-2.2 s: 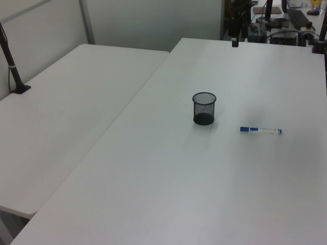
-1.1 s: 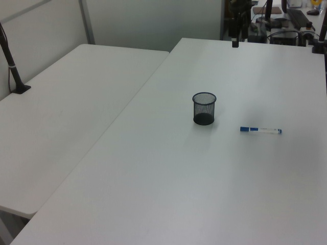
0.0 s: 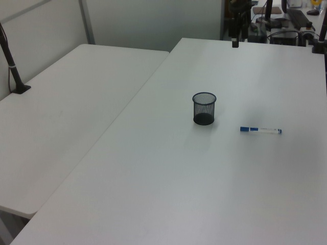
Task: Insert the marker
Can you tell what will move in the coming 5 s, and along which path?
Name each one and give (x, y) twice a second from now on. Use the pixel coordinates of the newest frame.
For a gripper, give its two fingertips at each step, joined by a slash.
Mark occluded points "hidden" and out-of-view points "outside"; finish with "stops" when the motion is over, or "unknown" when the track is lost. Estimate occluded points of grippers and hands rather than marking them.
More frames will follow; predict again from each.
gripper: (246, 40)/(237, 49) (246, 40)/(237, 49) (246, 40)/(237, 49) (247, 40)/(237, 49) (247, 39)/(237, 49) (246, 40)/(238, 49) (246, 44)/(240, 54) (245, 74)/(243, 86) (246, 110)/(247, 119) (245, 117)/(247, 124) (244, 124)/(246, 132)

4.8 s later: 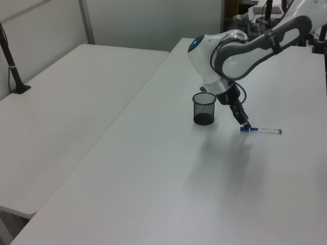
blue and white marker: (261, 130) (261, 130) (261, 130) (260, 129) (259, 128) (248, 108) (226, 81) (208, 70) (196, 77) (197, 92) (201, 104)
gripper: (245, 122)/(247, 130) (243, 122)/(245, 130) (245, 127)/(248, 134) (244, 130)/(245, 133) (244, 130)/(245, 133) (239, 106)/(239, 108) (221, 71)/(220, 73) (198, 56)/(197, 59) (188, 64)/(187, 66) (188, 79)/(186, 81) (198, 83)/(190, 93)

